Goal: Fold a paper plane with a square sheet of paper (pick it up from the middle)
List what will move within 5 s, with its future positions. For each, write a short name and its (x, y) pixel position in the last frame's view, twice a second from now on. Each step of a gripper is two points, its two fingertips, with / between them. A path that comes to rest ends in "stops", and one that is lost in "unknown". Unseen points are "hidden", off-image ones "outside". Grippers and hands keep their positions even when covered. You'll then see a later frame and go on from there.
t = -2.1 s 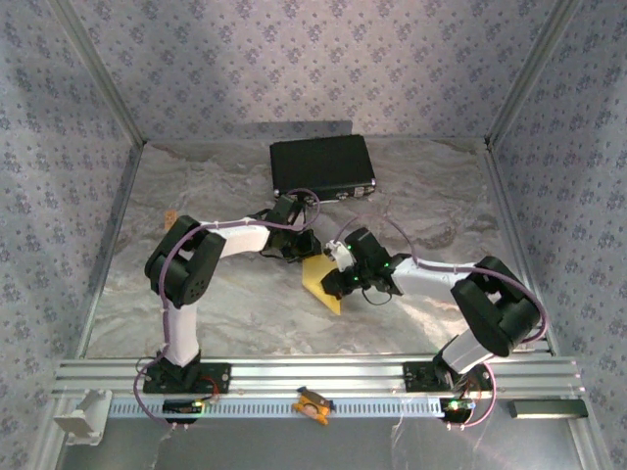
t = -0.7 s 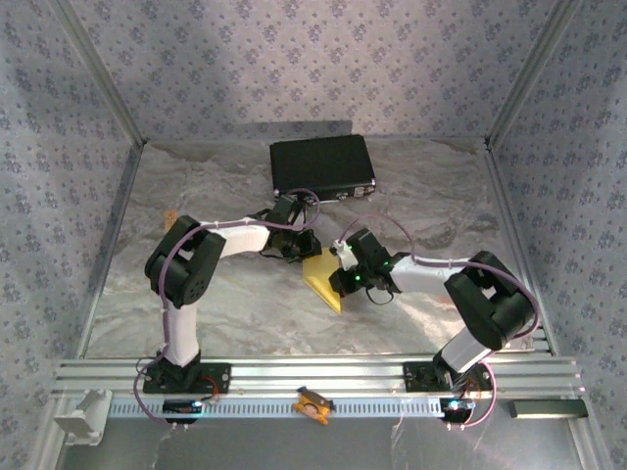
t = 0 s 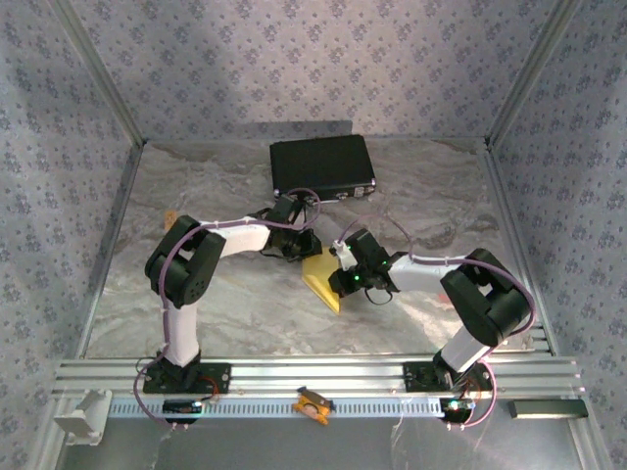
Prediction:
robot's left gripper: (317, 255)/(320, 254) (312, 248)/(318, 245) (314, 271)/(314, 271) (320, 277)/(320, 277) (319, 280)/(319, 280) stops
robot's right gripper: (332, 284)/(332, 284) (331, 284)/(331, 284) (331, 284)/(331, 284) (331, 284)/(331, 283) (331, 284)/(331, 284) (331, 284)/(331, 283) (331, 279)/(340, 277) (319, 290)/(320, 290) (318, 302)/(318, 302) stops

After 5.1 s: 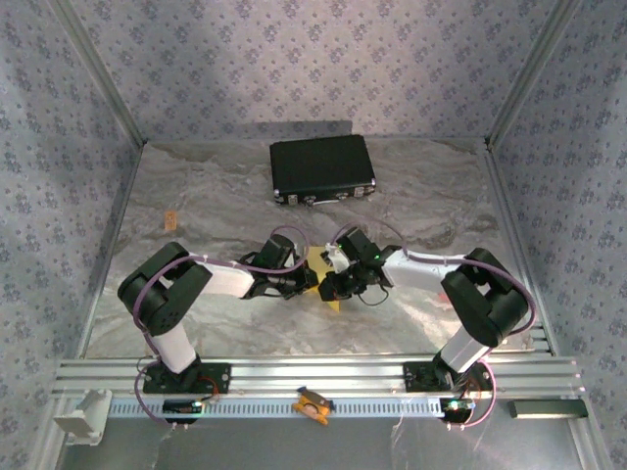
robot's left gripper: (318, 284)/(318, 284) (318, 284)/(318, 284) (318, 284)/(319, 284) (318, 284)/(318, 284) (319, 285)/(319, 285) (319, 285)/(319, 285) (319, 284)/(319, 284) (319, 282)/(319, 282) (318, 279)/(320, 277) (316, 278)/(317, 277) (302, 272)/(303, 271)
robot's right gripper: (320, 297)/(321, 297) (323, 298)/(324, 298) (320, 298)/(322, 298) (321, 301)/(322, 301) (327, 307)/(328, 307) (335, 313)/(336, 313) (342, 305)/(343, 305) (324, 289)/(325, 290) (329, 296)/(329, 296) stops

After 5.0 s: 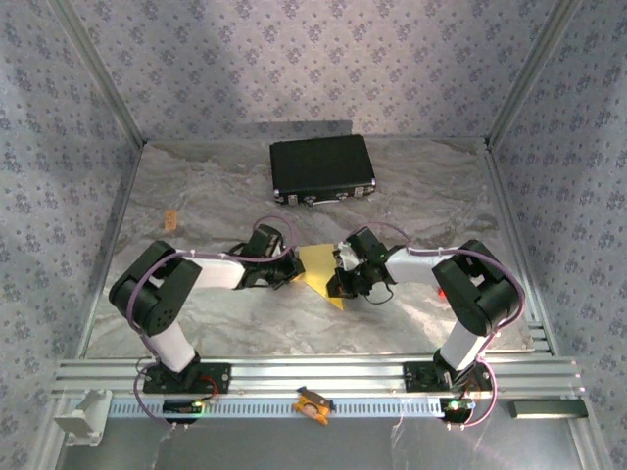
robot's left gripper: (302, 272)/(303, 271) (306, 264)/(308, 263) (314, 278)/(315, 278) (305, 271)/(306, 271) (316, 274)/(317, 273) (314, 278)/(315, 278) (315, 278)/(315, 278) (317, 278)/(317, 278) (318, 278)/(318, 277) (314, 278)/(319, 276) (294, 271)/(301, 266)
robot's right gripper: (329, 295)/(329, 295) (329, 295)/(330, 295) (329, 295)/(330, 295) (329, 295)/(330, 295) (329, 295)/(330, 295) (321, 290)/(321, 290) (321, 293)/(321, 293) (340, 304)/(341, 304) (352, 306)/(354, 306) (344, 280)/(354, 282) (340, 277)/(345, 277)

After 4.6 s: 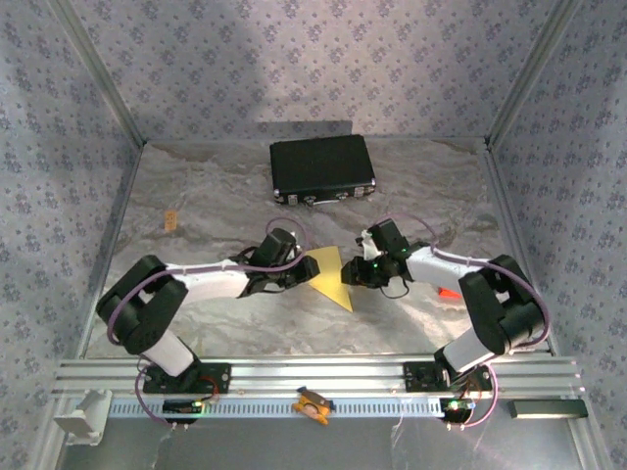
robot's left gripper: (312, 273)/(317, 270) (295, 271)/(302, 266) (296, 274)/(308, 265) (304, 269)/(315, 261) (312, 263)/(317, 259) (316, 257)/(319, 254) stops
robot's right gripper: (343, 280)/(352, 281) (341, 277)/(344, 277) (343, 275)/(344, 275) (345, 274)/(346, 274) (345, 274)/(349, 275) (348, 280)/(359, 277) (335, 295)/(344, 284) (335, 295)/(344, 284) (337, 292)/(343, 285) stops

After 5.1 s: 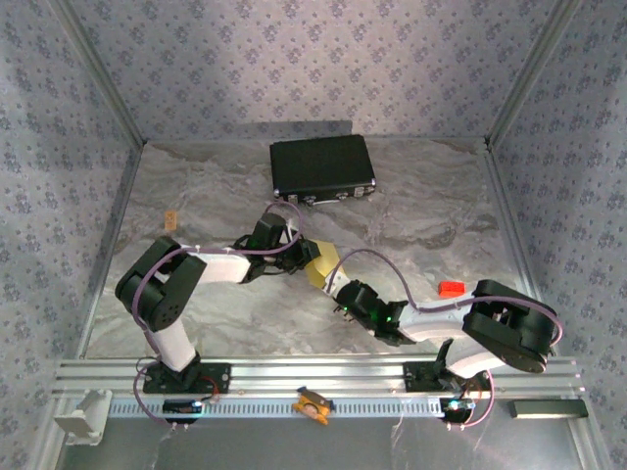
robot's left gripper: (320, 256)/(322, 254) (317, 257)/(323, 252) (308, 255)/(319, 245) (306, 257)/(318, 246) (307, 256)/(319, 246) (313, 256)/(321, 250) (321, 257)/(325, 254) (326, 255)/(329, 253) stops
robot's right gripper: (339, 289)/(343, 286) (341, 287)/(342, 287) (340, 282)/(340, 282) (338, 284)/(338, 284) (337, 286)/(337, 286) (335, 281)/(335, 281) (336, 277)/(336, 277) stops

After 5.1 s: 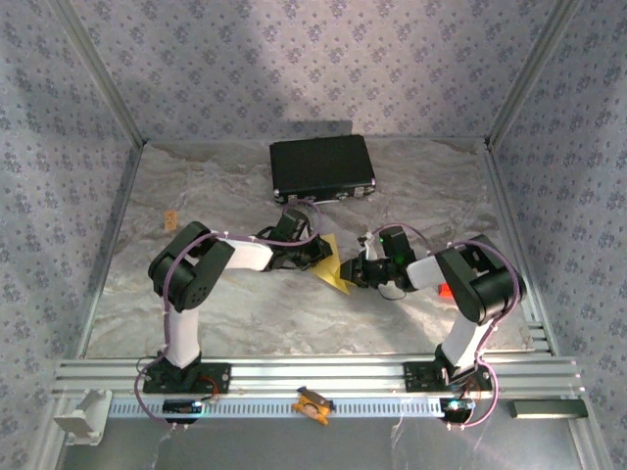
robot's right gripper: (336, 275)/(339, 277) (338, 279)/(342, 281) (341, 283)/(343, 284) (342, 285)/(343, 286) (344, 288)/(345, 289) (346, 290)/(348, 291) (346, 292)/(349, 293) (348, 294)/(350, 295) (351, 296)/(351, 297) (352, 293)/(353, 293) (334, 281)/(334, 281)

